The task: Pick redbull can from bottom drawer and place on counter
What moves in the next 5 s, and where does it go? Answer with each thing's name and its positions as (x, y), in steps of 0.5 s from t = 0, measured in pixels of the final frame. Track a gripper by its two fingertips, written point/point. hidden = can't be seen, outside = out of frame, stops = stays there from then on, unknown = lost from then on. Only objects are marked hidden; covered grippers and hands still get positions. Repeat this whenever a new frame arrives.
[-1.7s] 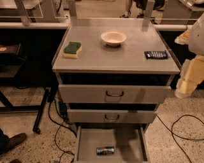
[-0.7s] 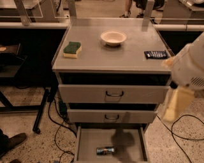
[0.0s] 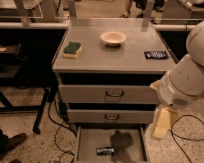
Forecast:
robot gripper: (156, 139)/(150, 86) (149, 150)/(146, 101) (145, 156)/(144, 110) (144, 159)/(143, 115) (140, 161)/(138, 120) (136, 162)/(133, 125) (134, 162)/(132, 128) (133, 161)/(130, 127) (132, 160)/(130, 127) (131, 161)/(129, 128) (130, 162)/(127, 132)

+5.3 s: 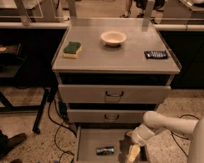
robot gripper: (129, 162)/(127, 134) (126, 162)/(124, 137) (124, 162)/(121, 138) (122, 162)/(120, 137) (121, 162)/(120, 136) (119, 162)/(119, 136) (117, 161)/(118, 135) (115, 159)/(116, 135) (113, 158)/(115, 135) (112, 158)/(114, 135) (110, 160)/(112, 136)

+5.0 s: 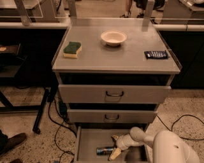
blue and silver Red Bull can: (106, 151) (106, 151) (106, 151) (105, 148) (104, 146) (103, 147) (102, 149) (101, 150) (102, 150) (103, 149) (105, 149)
robot gripper: (110, 160)/(112, 136) (110, 160)/(111, 138) (108, 160)/(111, 138) (107, 152)/(110, 139) (106, 149)/(110, 139) (106, 149)/(110, 140) (106, 152)/(110, 143) (106, 152)/(109, 143) (107, 152)/(110, 143) (108, 151)/(111, 142) (110, 152)/(113, 142)

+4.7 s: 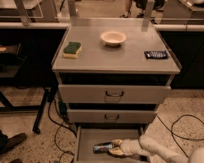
blue and silver Red Bull can: (103, 148) (105, 149) (107, 147) (110, 144) (114, 140) (117, 136) (117, 131) (117, 125) (116, 125) (117, 119) (118, 112)
robot gripper: (109, 151)/(112, 141) (111, 153)/(114, 142) (113, 151)/(116, 141) (115, 149)/(119, 138) (119, 146)/(123, 135) (122, 142)/(126, 131) (123, 138)/(127, 126) (123, 133)/(127, 121) (122, 132)/(126, 120) (123, 126)/(127, 113) (124, 120)/(129, 107)

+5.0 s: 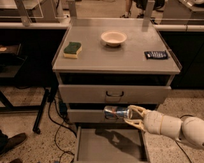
blue and silver Red Bull can: (118, 112) (118, 110) (119, 103) (120, 96) (122, 87) (126, 75) (129, 65) (126, 61) (121, 53) (117, 52) (115, 54)
robot gripper: (124, 120)/(129, 107) (124, 118)/(129, 104) (126, 110)/(131, 96) (127, 103)/(132, 89) (129, 95)/(135, 81) (133, 84)/(139, 70) (137, 74)/(143, 60) (134, 71)/(140, 56) (129, 63)/(135, 48) (125, 61)/(131, 47) (122, 61)/(128, 48)

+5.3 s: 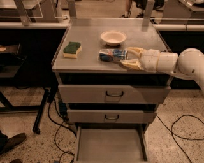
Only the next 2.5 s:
robot gripper: (121, 61)/(126, 49) (121, 62)/(126, 50) (121, 62)/(126, 51) (121, 64)/(129, 47) (120, 66)/(132, 44) (120, 68)/(135, 42)

